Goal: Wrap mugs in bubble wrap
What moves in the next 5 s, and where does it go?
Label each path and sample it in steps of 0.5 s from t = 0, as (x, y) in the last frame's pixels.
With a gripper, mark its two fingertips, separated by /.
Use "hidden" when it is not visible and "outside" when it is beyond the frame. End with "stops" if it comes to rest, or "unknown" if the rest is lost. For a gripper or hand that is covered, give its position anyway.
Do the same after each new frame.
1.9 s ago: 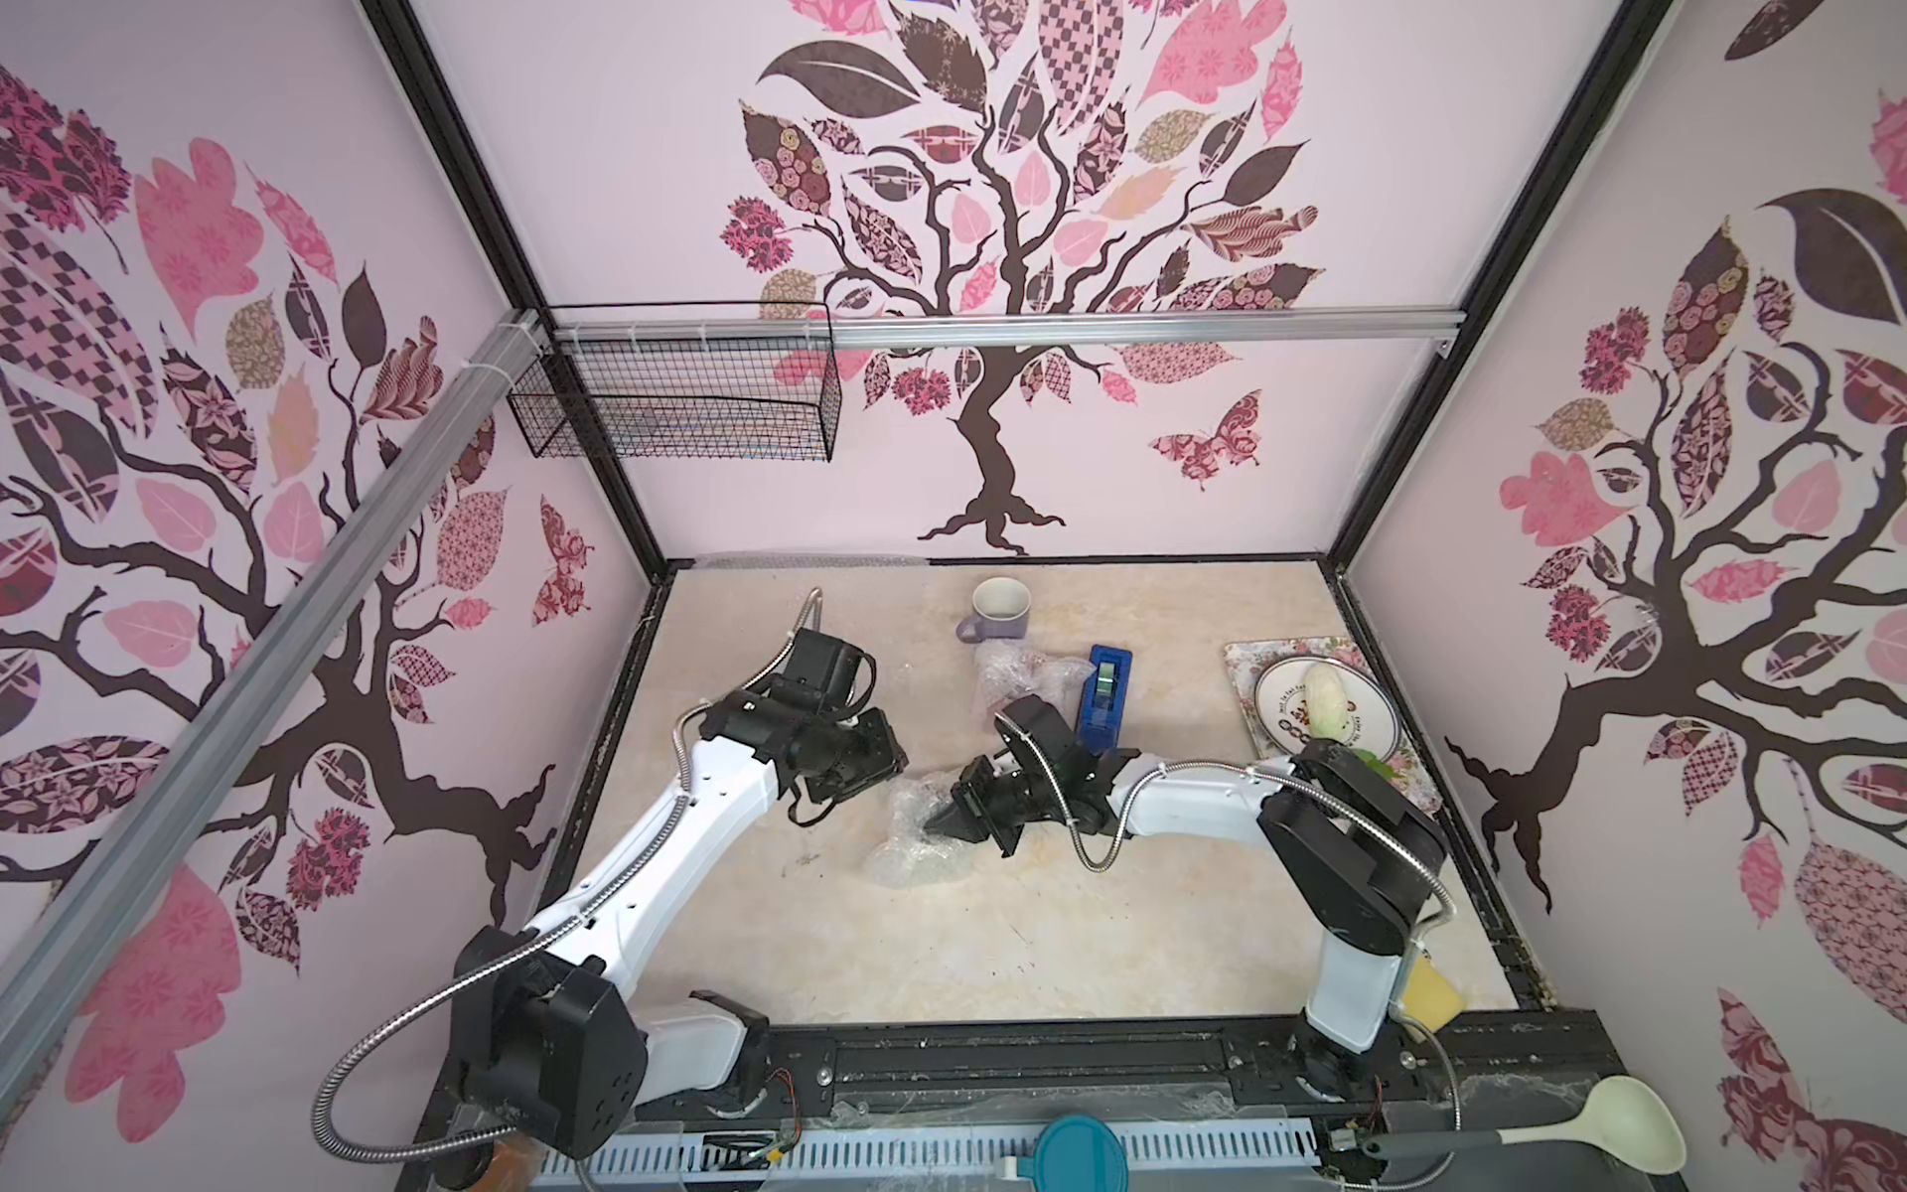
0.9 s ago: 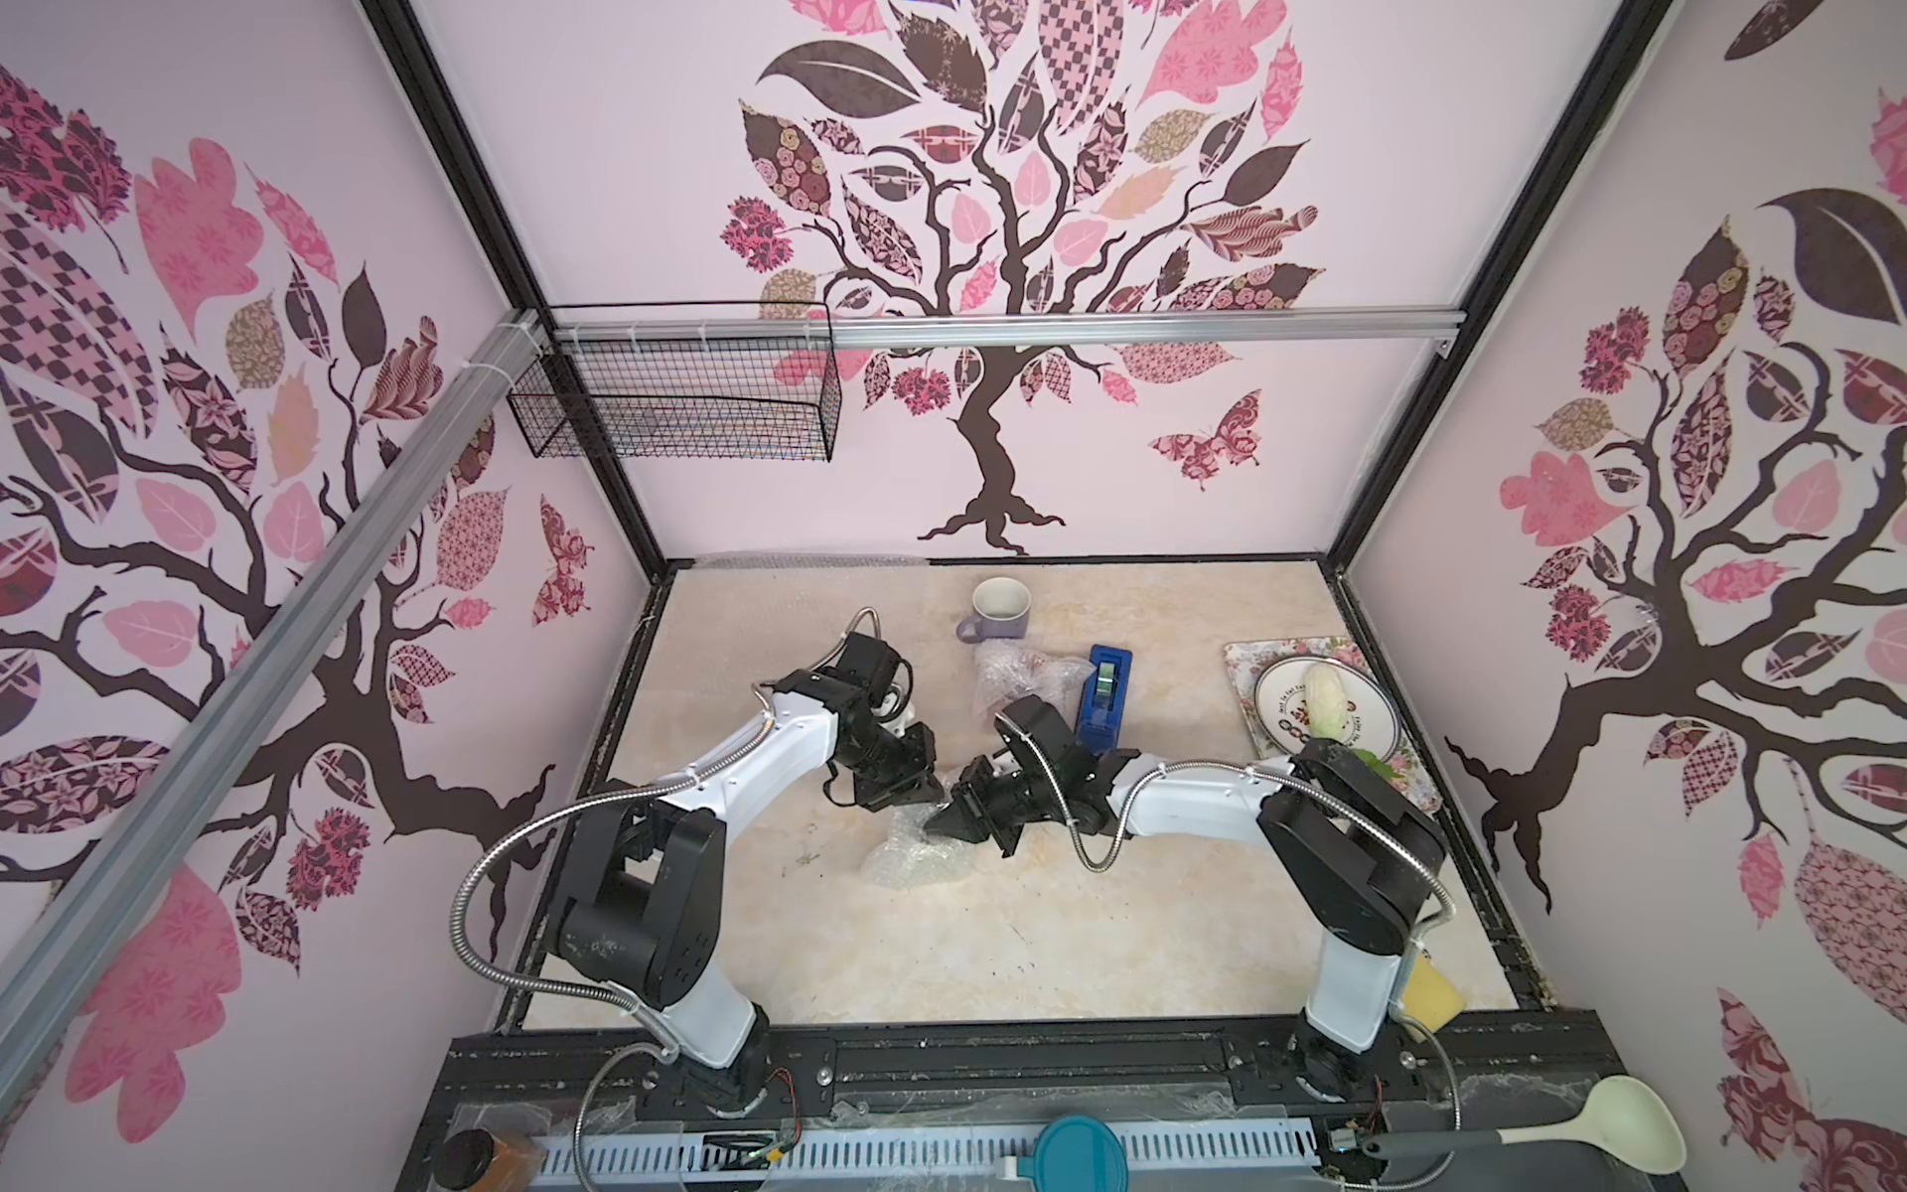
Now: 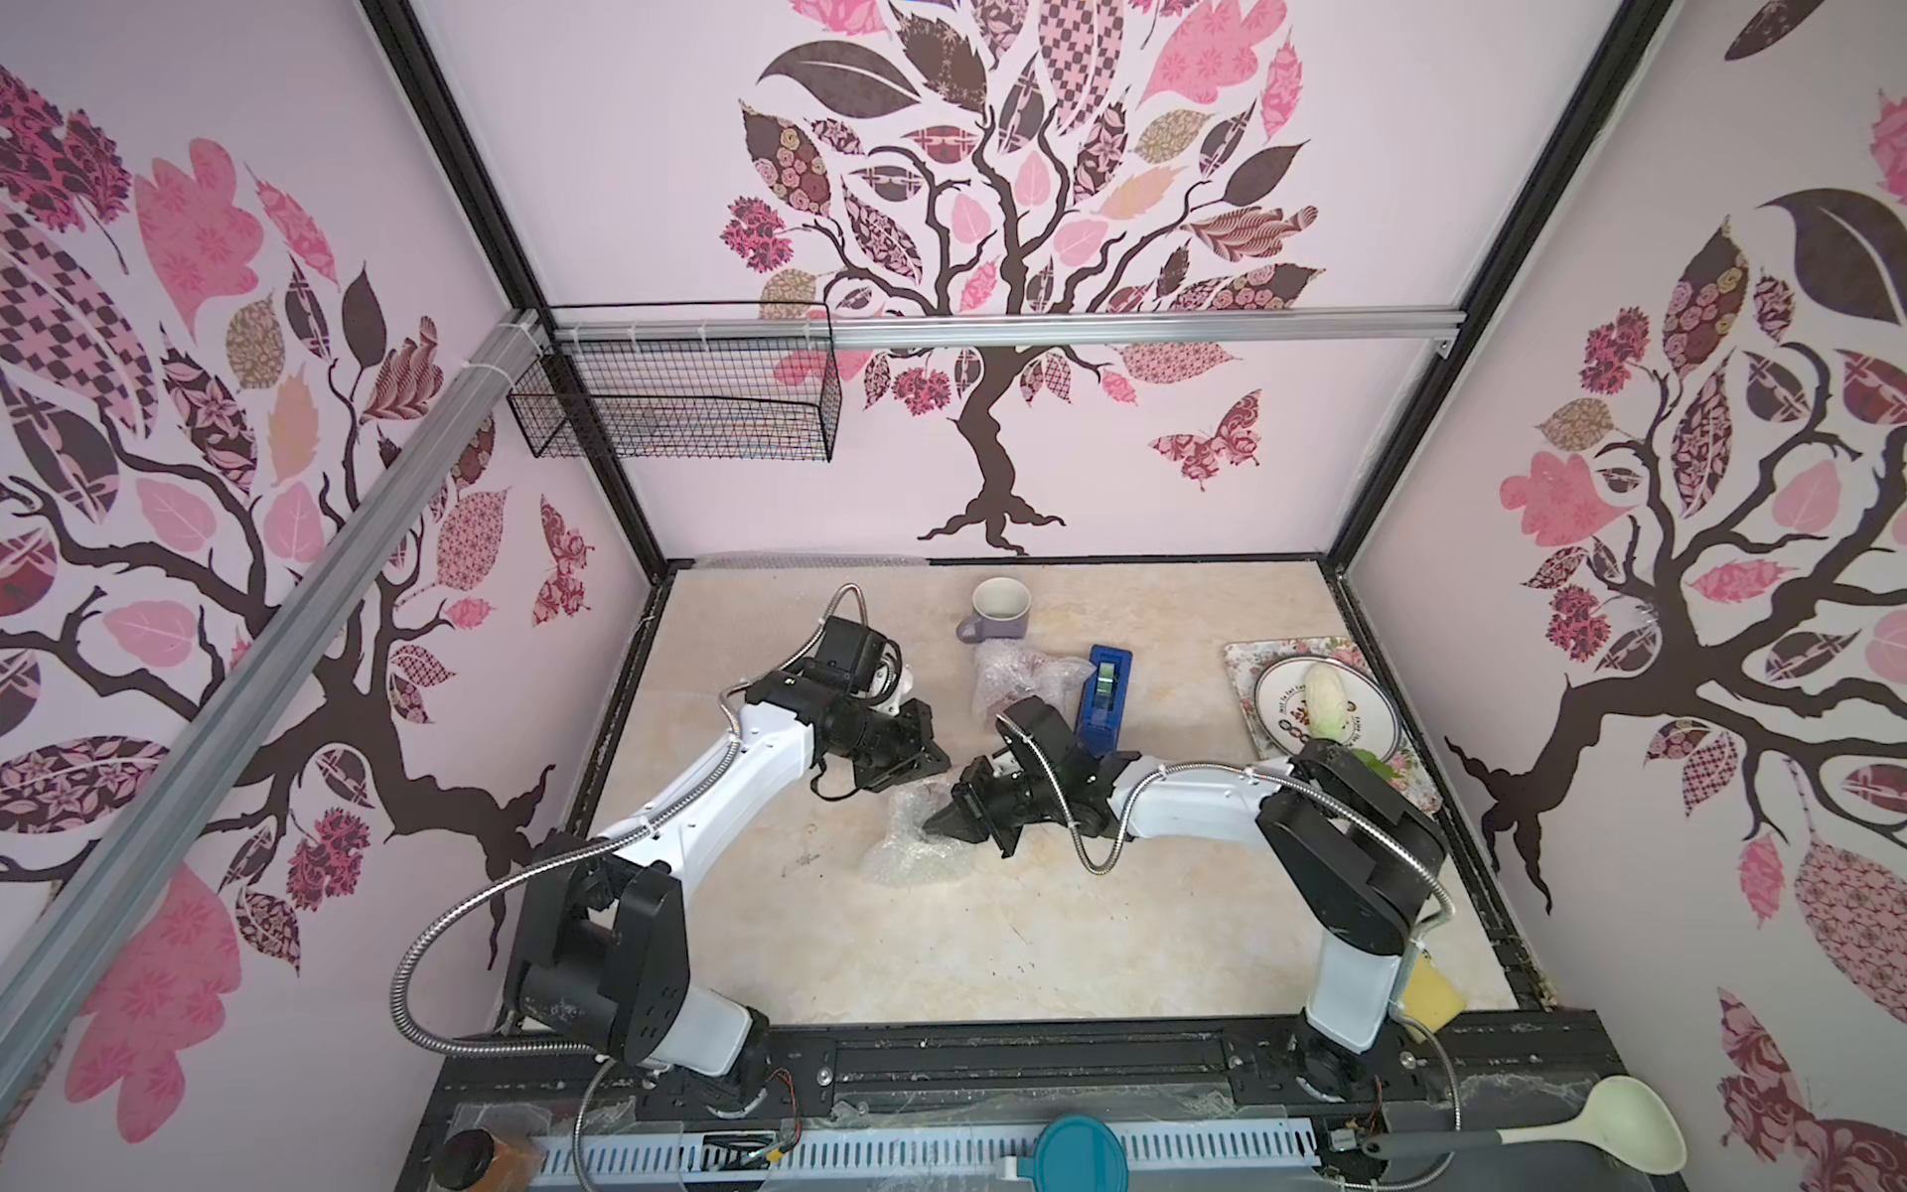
bubble-wrapped mug: (927, 828) (927, 831) (925, 830) (924, 828) (924, 828) (924, 826) (925, 825) (928, 825) (932, 825) (942, 816) (939, 791)
left gripper: (950, 760)/(948, 766) (945, 796)/(939, 802) (941, 769)/(935, 775) (938, 753)/(932, 759) (934, 779)/(930, 785) (935, 819)/(930, 825) (939, 839)/(933, 845) (944, 849)/(938, 855) (949, 857)/(943, 863) (946, 847)/(940, 853) (946, 802)/(940, 808)
right gripper: (921, 822)/(927, 831) (921, 822)/(927, 831) (921, 822)/(927, 831) (921, 822)/(927, 831) (921, 822)/(927, 831) (921, 822)/(927, 831) (921, 822)/(928, 831) (922, 818)/(936, 835) (926, 807)/(953, 844) (937, 789)/(974, 834) (931, 760)/(973, 808)

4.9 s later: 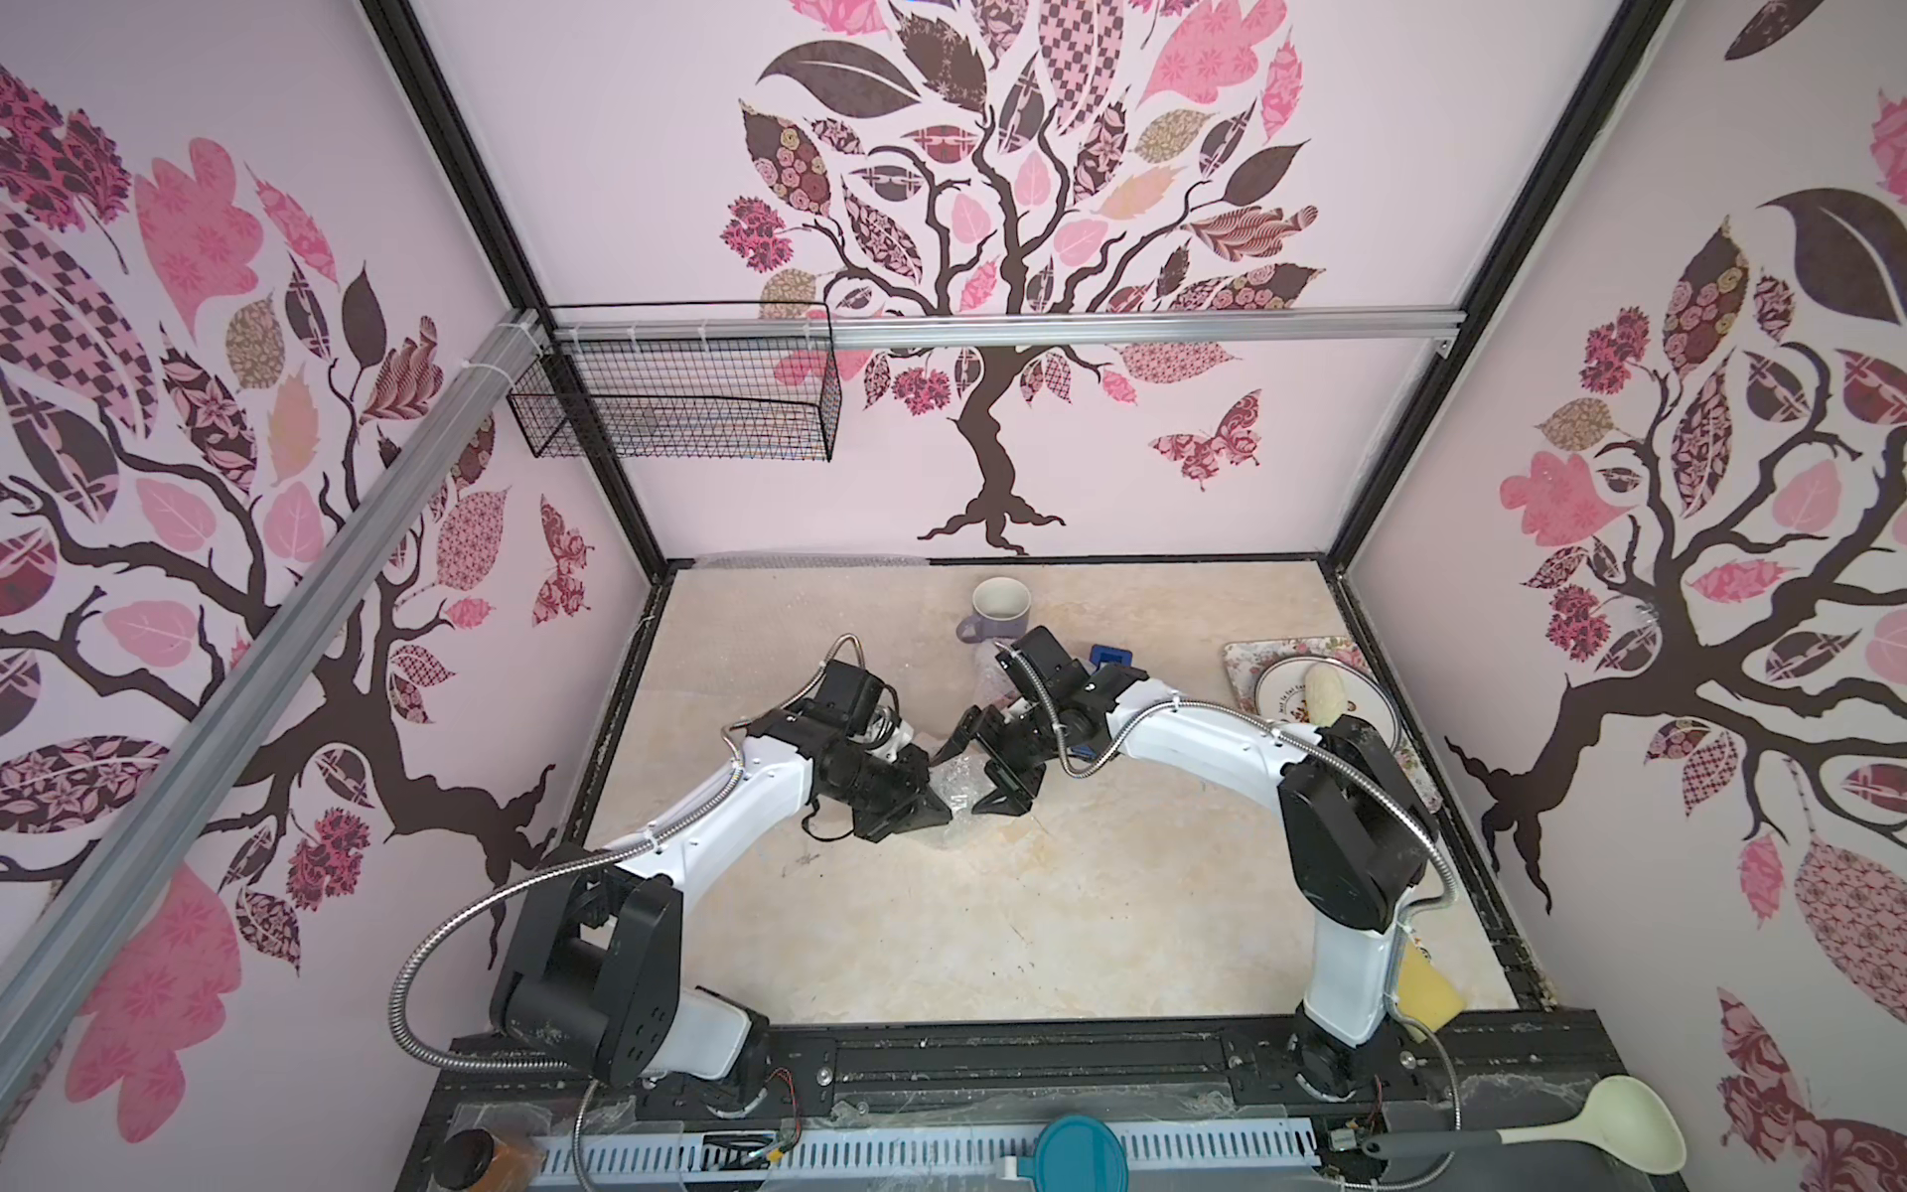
left gripper: (953, 814)/(948, 819) (918, 754)/(912, 760) (884, 728)/(880, 736) (889, 746)/(885, 755) (920, 792)/(915, 801) (888, 742)/(876, 760) (927, 775)/(918, 793) (950, 790)/(936, 808) stops
right gripper: (930, 763)/(971, 811) (936, 748)/(977, 796) (936, 746)/(980, 789) (928, 742)/(971, 781) (914, 737)/(956, 771) (912, 748)/(953, 781) (915, 748)/(953, 781) (915, 748)/(953, 781) (918, 745)/(953, 778) (921, 734)/(959, 766) (941, 709)/(988, 749)

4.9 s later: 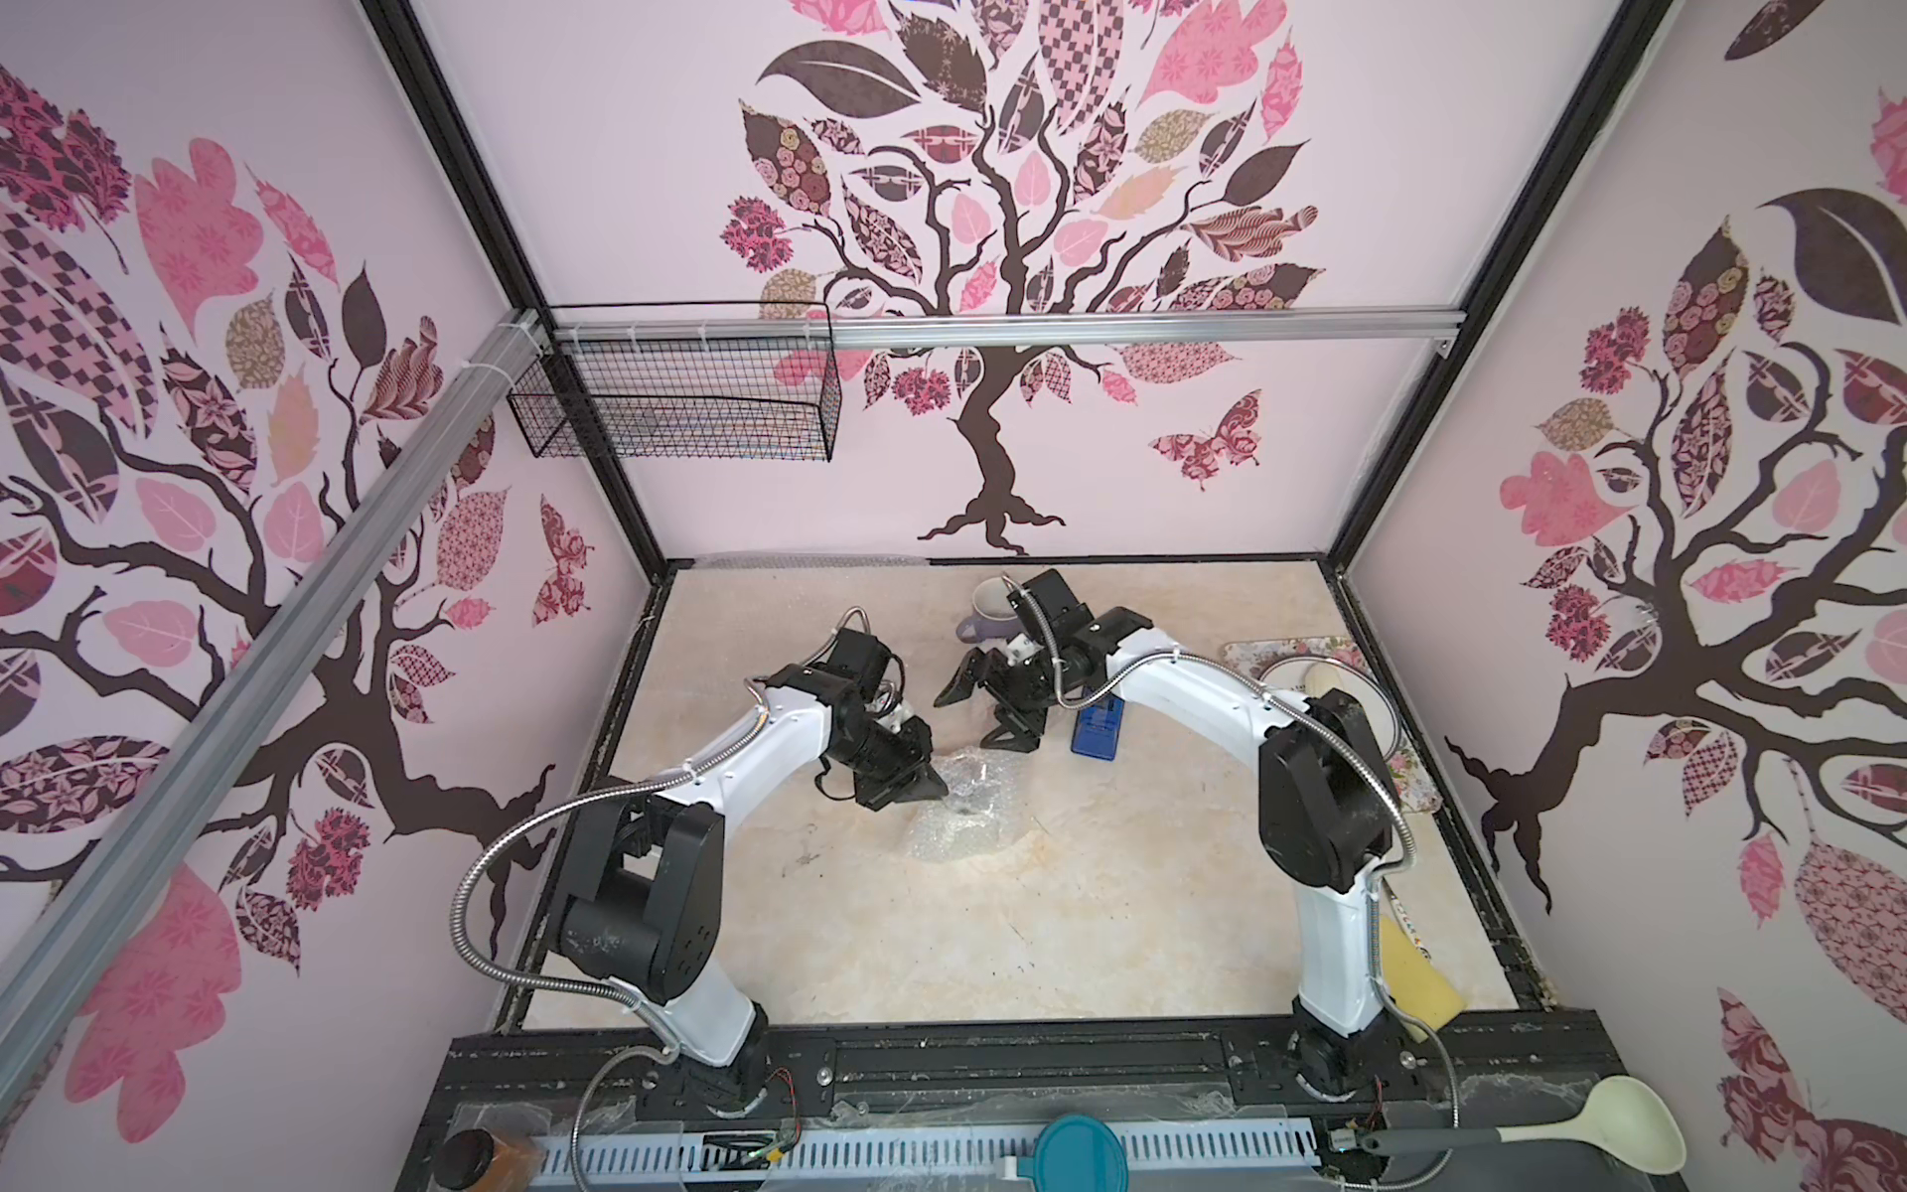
bubble-wrapped mug: (965, 805) (963, 805) (959, 805) (957, 805) (957, 805) (957, 804) (955, 800) (946, 793) (924, 793) stops
left gripper: (948, 790)/(942, 796) (939, 779)/(933, 785) (933, 778)/(927, 787) (927, 781)/(915, 793) (924, 763)/(888, 790) (949, 775)/(906, 797) (939, 791)/(908, 805) (925, 795)/(905, 805) (903, 793)/(891, 805) stops
right gripper: (933, 703)/(980, 745) (973, 733)/(1021, 766) (974, 772)/(1022, 793) (974, 787)/(1016, 799) (977, 787)/(1019, 799) (974, 787)/(1016, 799) (984, 773)/(1028, 786) (1046, 696)/(1087, 722) (1093, 676)/(1117, 697) (1096, 694)/(1114, 709) (1094, 697)/(1106, 707)

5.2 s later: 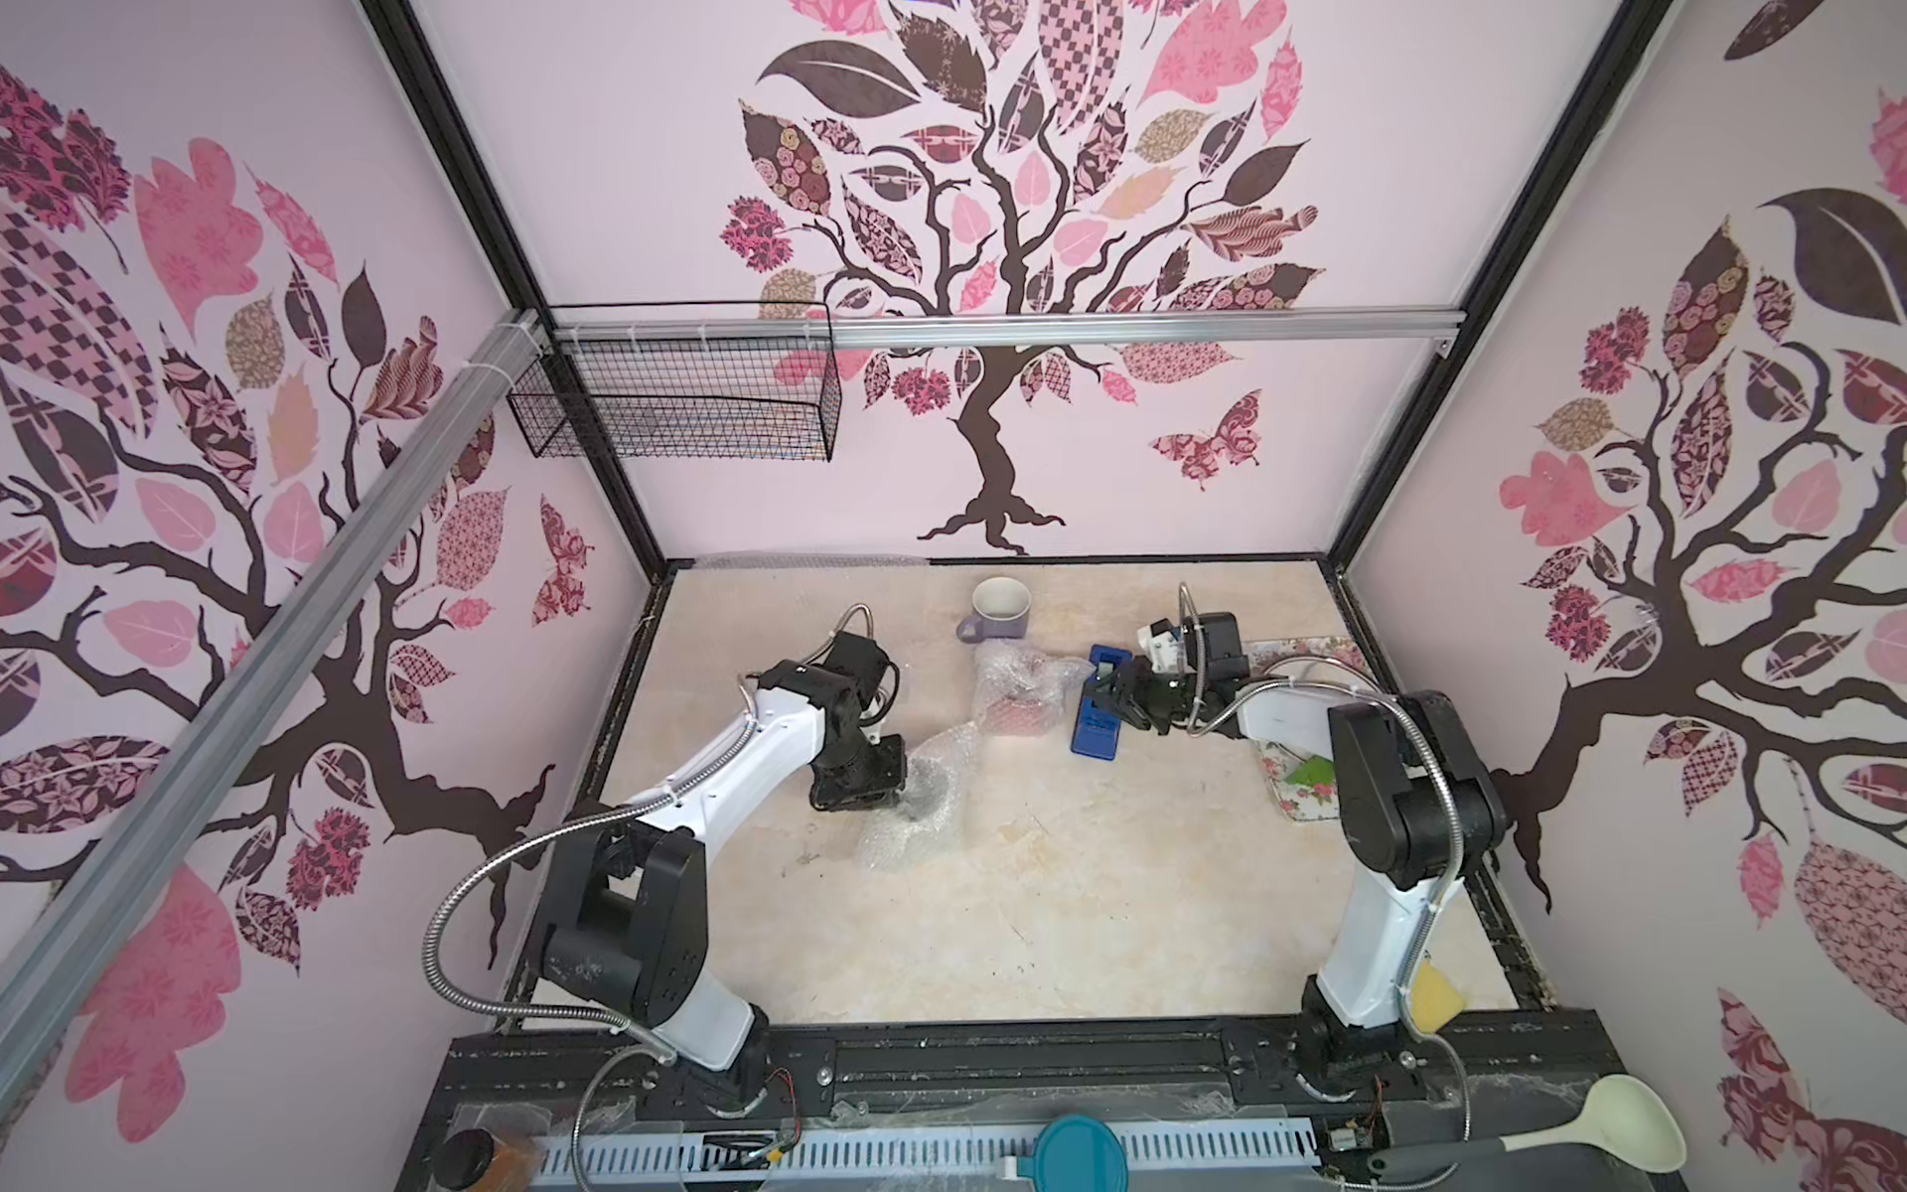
bubble-wrapped mug: (921, 796) (918, 796) (912, 817) (912, 817) (912, 817) (912, 817) (915, 819) (915, 822) (921, 834) stops
right gripper: (1093, 697)/(1102, 706) (1079, 650)/(1085, 656) (1091, 611)/(1093, 617) (1100, 697)/(1102, 703) (1088, 757)/(1091, 760) (1085, 751)/(1091, 757) (1085, 760)/(1091, 766) (1046, 751)/(1049, 757) (939, 775)/(942, 781) (920, 802)/(923, 808) (918, 818)/(921, 824)

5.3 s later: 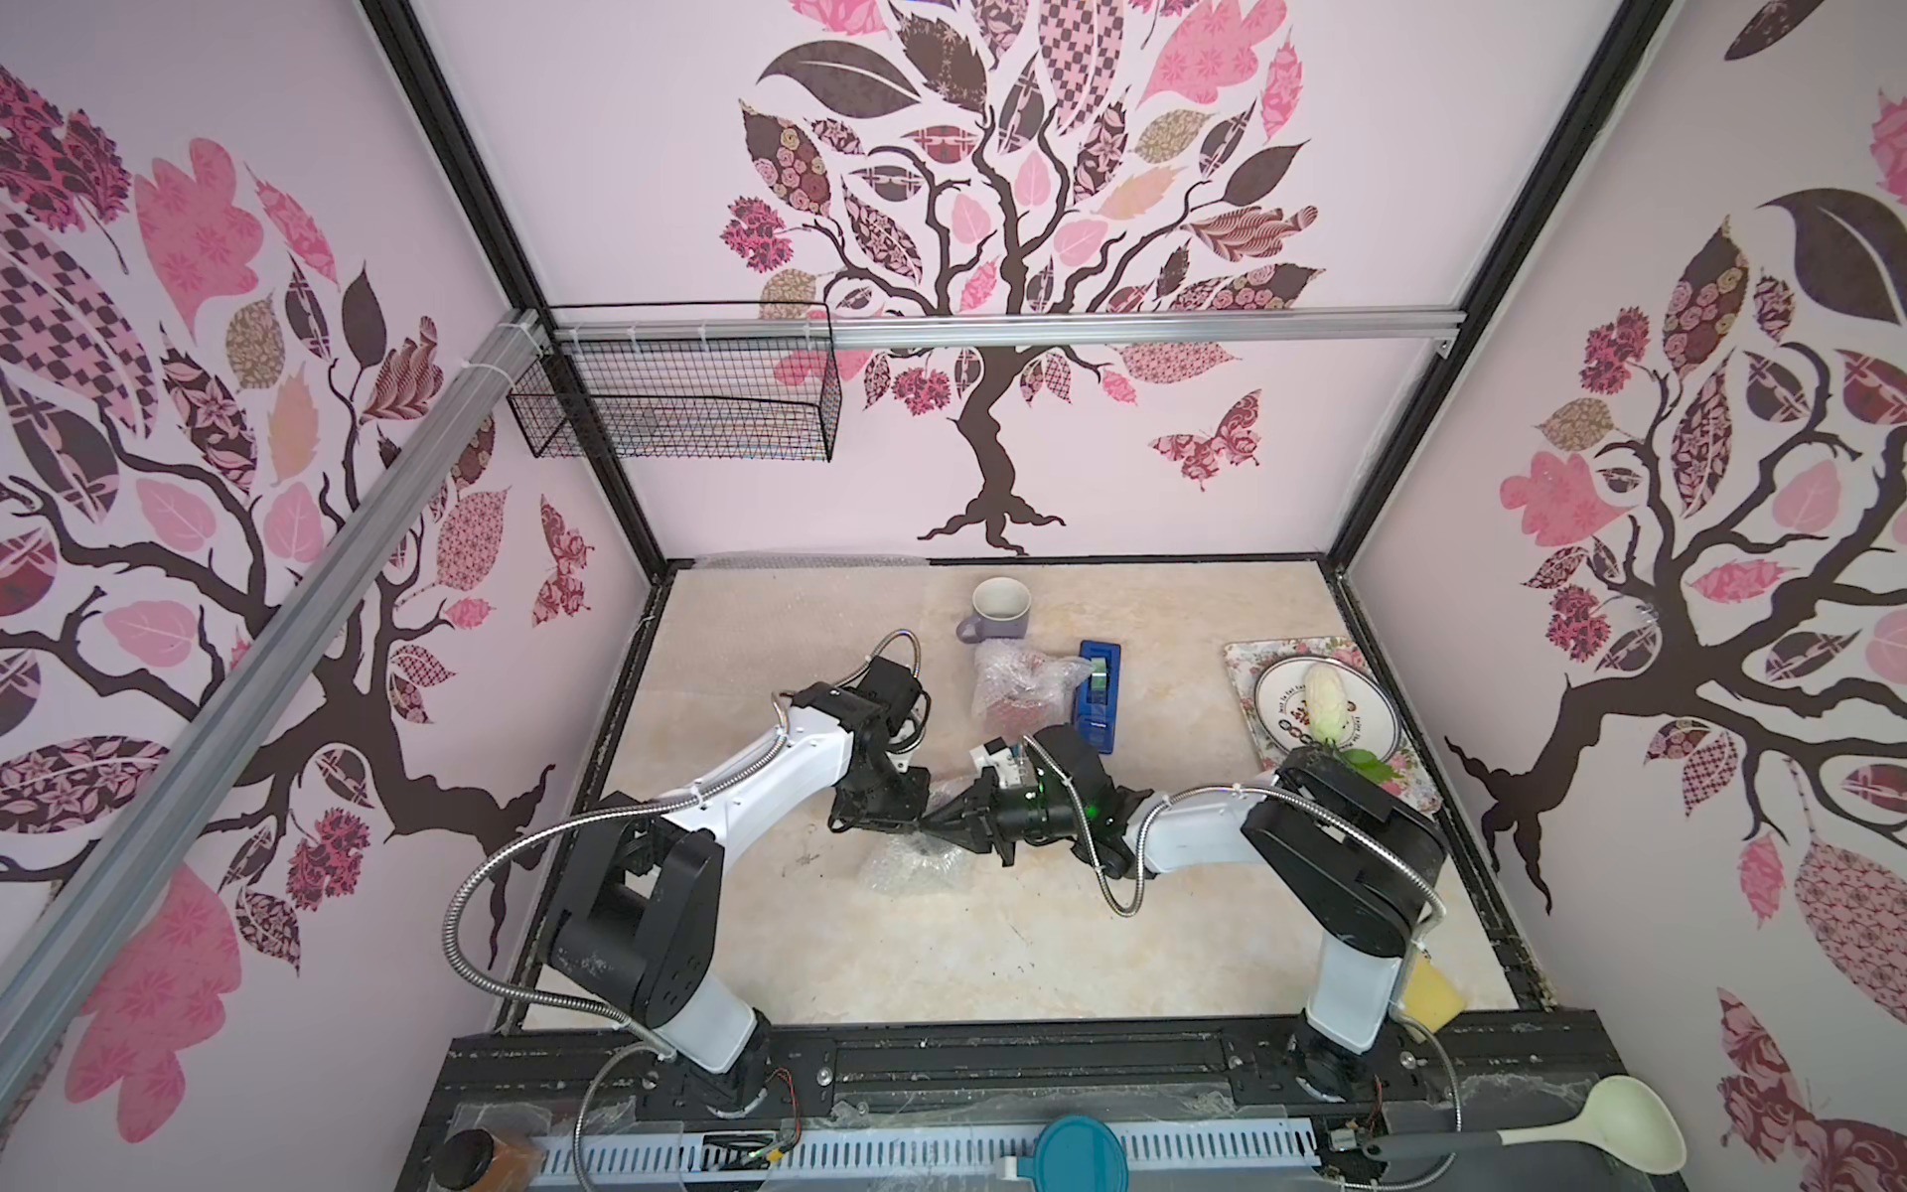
left gripper: (921, 822)/(909, 831) (921, 822)/(909, 831) (923, 818)/(911, 826) (921, 781)/(912, 792) (930, 798)/(919, 808) (937, 797)/(928, 806) (948, 767)/(939, 776) (953, 772)/(944, 781) (942, 789)/(933, 798) (934, 833)/(925, 842) (923, 870)/(914, 876)

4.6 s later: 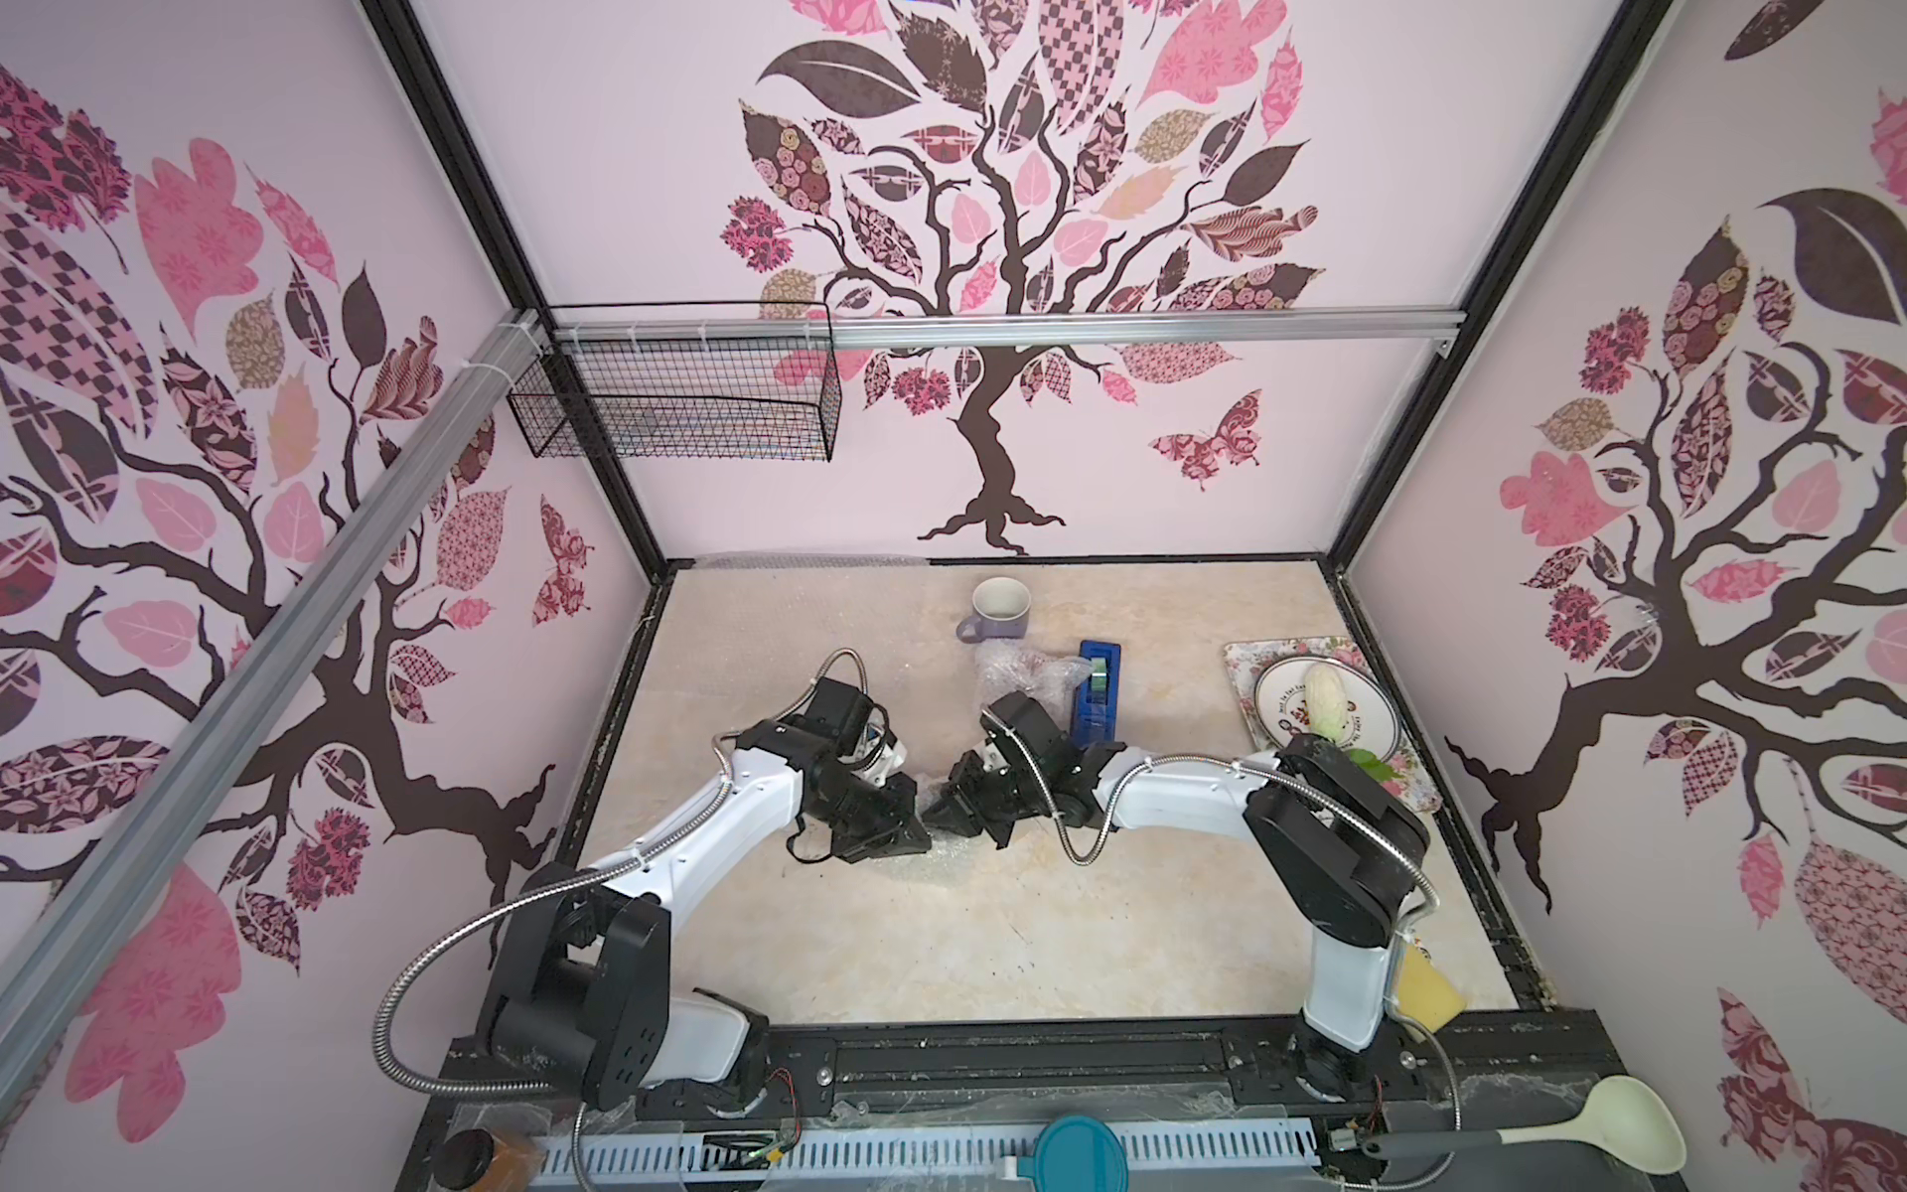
left gripper: (933, 843)/(924, 852) (921, 876)/(912, 882) (918, 849)/(909, 858) (921, 814)/(909, 822) (915, 825)/(900, 837) (918, 825)/(903, 837) (918, 825)/(903, 837) (916, 823)/(903, 835) (911, 808)/(901, 818) (923, 791)/(912, 802) (943, 801)/(931, 811)
right gripper: (918, 814)/(927, 825) (918, 814)/(927, 825) (918, 817)/(927, 825) (918, 817)/(927, 825) (918, 808)/(933, 834) (918, 799)/(948, 828) (921, 787)/(957, 822) (919, 778)/(959, 818) (911, 777)/(952, 818) stops

